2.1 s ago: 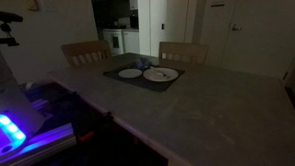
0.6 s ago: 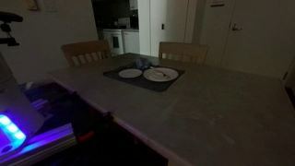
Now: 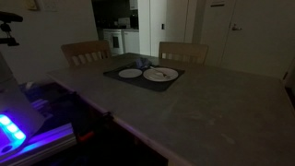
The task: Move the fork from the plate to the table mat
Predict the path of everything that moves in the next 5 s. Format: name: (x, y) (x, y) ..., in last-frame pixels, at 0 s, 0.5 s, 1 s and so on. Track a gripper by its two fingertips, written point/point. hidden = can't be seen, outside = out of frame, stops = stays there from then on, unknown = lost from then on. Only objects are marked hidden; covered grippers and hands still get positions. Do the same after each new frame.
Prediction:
gripper: outside outside (151, 12)/(132, 11) (153, 29)/(136, 26) (153, 32)/(137, 28) (164, 37)/(151, 36) (167, 48)/(155, 45) (168, 47)/(156, 45) (165, 49)/(159, 47) (162, 56)/(163, 53) (160, 60)/(162, 57)

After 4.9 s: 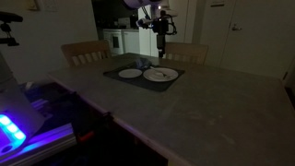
gripper: (162, 57)/(163, 54) (158, 67)/(161, 64) (160, 70)/(164, 67) (161, 72)/(167, 69) (160, 72)/(168, 68) (160, 71)/(167, 68) (159, 72)/(167, 69) (157, 75)/(167, 72) (159, 75)/(165, 73) (160, 75)/(161, 75) (158, 74)/(159, 74)

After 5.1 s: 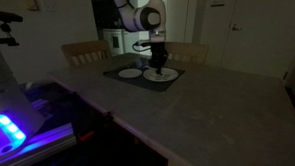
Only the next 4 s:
silver fork: (155, 71) (155, 69) (156, 67) (159, 62) (157, 61) (159, 64) (161, 66) stops
gripper: (158, 74)/(159, 74) (158, 73)/(159, 72) (160, 69)/(160, 69) (163, 63)/(163, 62) (158, 61)/(158, 60) (160, 66)/(160, 66) (163, 68)/(162, 67) (166, 69)/(164, 66) (168, 64)/(164, 58)

